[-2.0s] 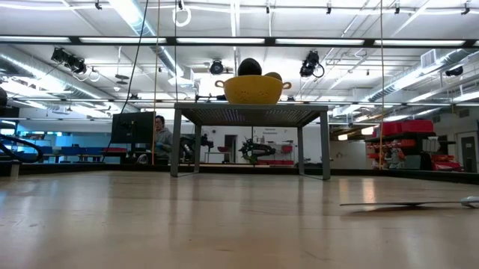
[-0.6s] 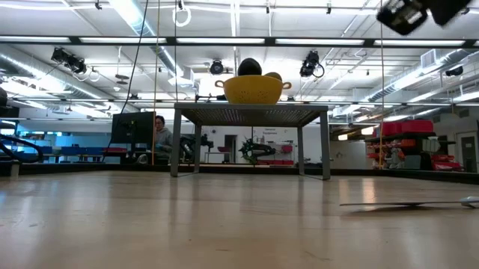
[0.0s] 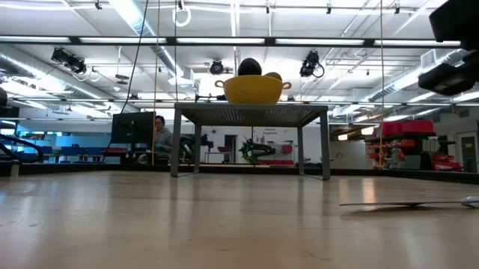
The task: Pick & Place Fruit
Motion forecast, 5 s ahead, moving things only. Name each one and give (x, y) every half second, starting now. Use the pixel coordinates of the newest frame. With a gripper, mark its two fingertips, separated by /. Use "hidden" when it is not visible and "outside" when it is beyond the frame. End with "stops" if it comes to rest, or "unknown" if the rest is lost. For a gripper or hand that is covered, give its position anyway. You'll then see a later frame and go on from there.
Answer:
knife with pale handle: (448, 203) (448, 203) (448, 203) (448, 203) (448, 203) (448, 203) (448, 203) (446, 203) (463, 205) (430, 166) (396, 132)

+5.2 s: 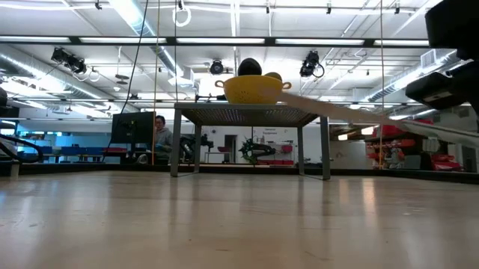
knife with pale handle: (384, 120) (371, 78) (358, 37) (347, 3) hidden hidden (309, 3) (305, 12) (303, 27) (306, 41) (309, 55)
robot's right gripper: outside (471, 60)/(452, 68) (382, 15)/(373, 24) (366, 18)/(358, 26) outside outside outside/(326, 5) (318, 32)/(319, 34) (321, 48)/(322, 49) (325, 54)/(326, 55) (326, 68)/(328, 70)

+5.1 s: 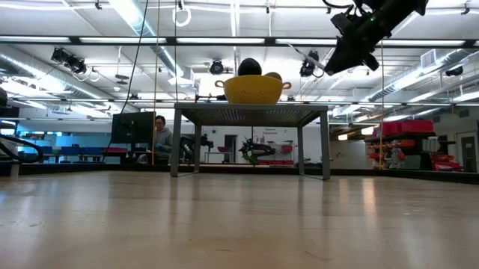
knife with pale handle: (309, 58) (312, 69) (306, 81) (299, 93) (299, 98) (301, 102) stops
robot's right gripper: (325, 70)/(328, 72) (324, 74)/(327, 77) (316, 79)/(319, 83) (305, 90)/(309, 93) (300, 97)/(304, 101) (301, 100)/(305, 103) (301, 99)/(305, 103) (302, 100)/(306, 104) (299, 98)/(308, 106) (299, 98)/(308, 105) (300, 90)/(310, 98)

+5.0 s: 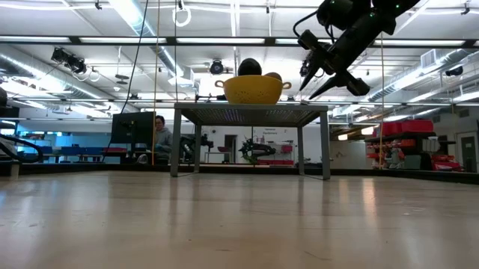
robot's right gripper: (300, 90)/(310, 98) (302, 81)/(309, 88) (313, 45)/(314, 48) (325, 1)/(325, 2) outside outside outside outside outside outside outside

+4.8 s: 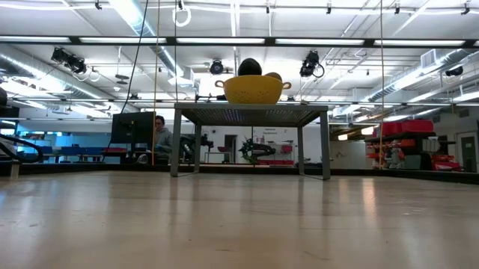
robot's left gripper: outside outside outside outside outside outside outside outside outside outside (123, 30)/(121, 28)
robot's right gripper: outside outside (378, 28)/(378, 28) (377, 45)/(377, 45) (380, 65)/(380, 65) stops

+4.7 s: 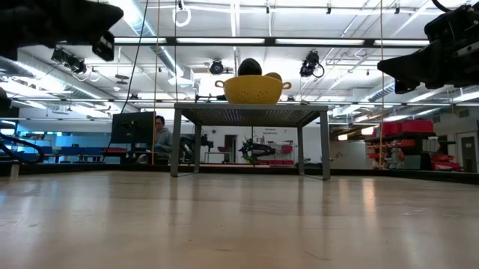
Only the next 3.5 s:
robot's left gripper: (124, 12)/(122, 10) (123, 39)/(121, 38) (125, 64)/(123, 63) stops

